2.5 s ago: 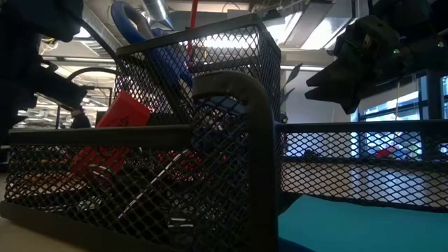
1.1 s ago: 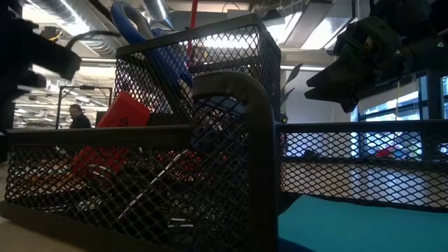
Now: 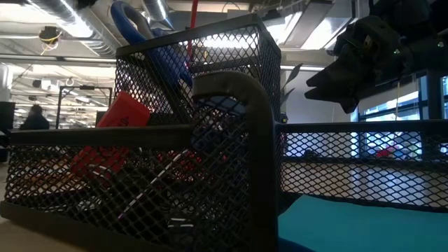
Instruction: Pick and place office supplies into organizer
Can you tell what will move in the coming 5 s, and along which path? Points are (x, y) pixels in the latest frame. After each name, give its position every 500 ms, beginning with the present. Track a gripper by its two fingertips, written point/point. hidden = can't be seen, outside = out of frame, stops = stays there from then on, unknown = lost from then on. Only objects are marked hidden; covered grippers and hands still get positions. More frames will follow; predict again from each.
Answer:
black mesh desk organizer: (217, 146) (217, 146) (217, 146) (217, 146) (223, 146) (231, 146) stops
black pen: hidden hidden hidden (190, 10) (193, 26) (196, 46) (202, 63) (211, 77) (216, 85) stops
robot's left gripper: (88, 0)/(86, 1) outside outside outside outside (189, 7)/(186, 12) (189, 7)/(182, 18) outside outside (111, 24)/(112, 22) (85, 90)/(87, 91)
robot's right gripper: (307, 85)/(306, 96) (307, 85)/(306, 96) (307, 85)/(306, 96) (308, 86)/(306, 97) (309, 90)/(307, 100) (310, 92)/(308, 103) (310, 93)/(309, 104) (310, 94)/(309, 104) (311, 95)/(309, 105) (313, 100)/(311, 110) (313, 101)/(311, 110)

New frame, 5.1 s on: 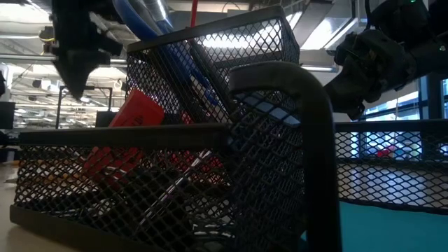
orange pen: (48, 170) (48, 170) (48, 170) (45, 169) (42, 167) (34, 169) (32, 174) (34, 174) hidden hidden hidden
robot's left gripper: (78, 99)/(80, 100) (93, 128)/(99, 129) (75, 156)/(83, 159) (67, 168)/(73, 170) (63, 171)/(63, 172) (50, 175)/(50, 175) (54, 191)/(53, 191) (69, 179)/(68, 180) (107, 171)/(106, 171) (153, 185)/(152, 185) (165, 179)/(165, 179)
robot's right gripper: (313, 101)/(311, 110) (313, 101)/(311, 110) (314, 102)/(312, 111) (314, 103)/(312, 111) (314, 103)/(312, 112) (314, 103)/(312, 112) (314, 102)/(312, 112) (314, 102)/(312, 112) (313, 101)/(312, 111) (316, 90)/(311, 100) (299, 103)/(293, 110)

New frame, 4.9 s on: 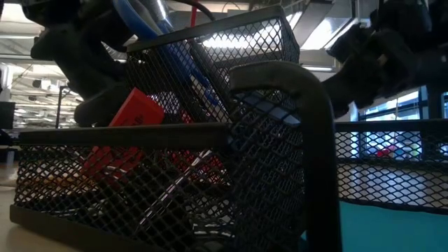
robot's left gripper: (163, 180)/(162, 180) (182, 170)/(182, 171) (182, 172)/(182, 172) (183, 170)/(183, 170) (185, 168)/(185, 169) (186, 168)/(186, 168) (187, 166)/(187, 166) (188, 165)/(188, 166) (190, 163)/(190, 163) (191, 132)/(191, 132) (183, 84)/(183, 84)
robot's right gripper: (304, 98)/(298, 106) (264, 133)/(260, 132) (246, 164)/(244, 161) (246, 165)/(245, 162) (243, 173)/(241, 171) (242, 176)/(240, 174) (243, 177)/(241, 175) (244, 180)/(243, 178) (248, 187)/(248, 187) (247, 185)/(247, 185) (244, 180)/(244, 179)

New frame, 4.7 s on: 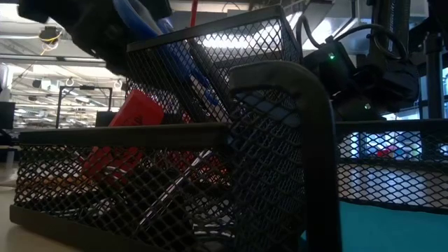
robot's left gripper: (189, 94)/(188, 94) (176, 95)/(176, 95) (172, 100)/(172, 100) (171, 102)/(171, 102) (171, 102)/(171, 102) (148, 117)/(148, 117) (123, 112)/(121, 111) stops
robot's right gripper: (245, 181)/(245, 181) (243, 178)/(243, 178) (242, 175)/(241, 175) (239, 169)/(239, 169) (237, 148)/(237, 148) (250, 140)/(249, 140) (280, 96)/(280, 96) (302, 36)/(302, 36) outside outside outside

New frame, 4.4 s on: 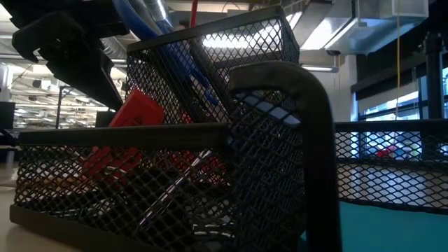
black mesh desk organizer: (234, 146) (234, 146) (234, 146) (227, 146) (217, 146) (209, 146) stops
black pen: (216, 85) (216, 85) (216, 85) (207, 85) (196, 83) (187, 83) stops
orange pen: hidden hidden (265, 32) (268, 35) (269, 30) (267, 25) (255, 25) (244, 28) (248, 35) (230, 55) (216, 64)
robot's left gripper: (125, 110)/(124, 110) (125, 110)/(124, 110) (125, 111)/(123, 110) (123, 120)/(121, 121) (121, 133)/(119, 134) (121, 133)/(120, 134) (123, 131)/(122, 133) (124, 131)/(122, 133) (126, 129)/(125, 130) stops

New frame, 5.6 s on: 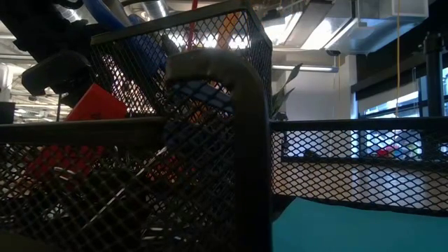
orange pen: (215, 64) (216, 65) (217, 66) (220, 64) (224, 62) (231, 60) (240, 62) stops
robot's left gripper: (127, 129)/(126, 130) (127, 129)/(126, 130) (126, 129)/(125, 130) (126, 129)/(126, 130) (127, 129)/(126, 130) (127, 129)/(126, 130) (124, 131)/(123, 132) (108, 141)/(106, 141) (83, 129)/(77, 126) (73, 102)/(59, 92) (97, 101)/(84, 79)
robot's right gripper: outside outside outside outside outside outside outside outside outside (312, 22)/(300, 30) (319, 34)/(306, 41)

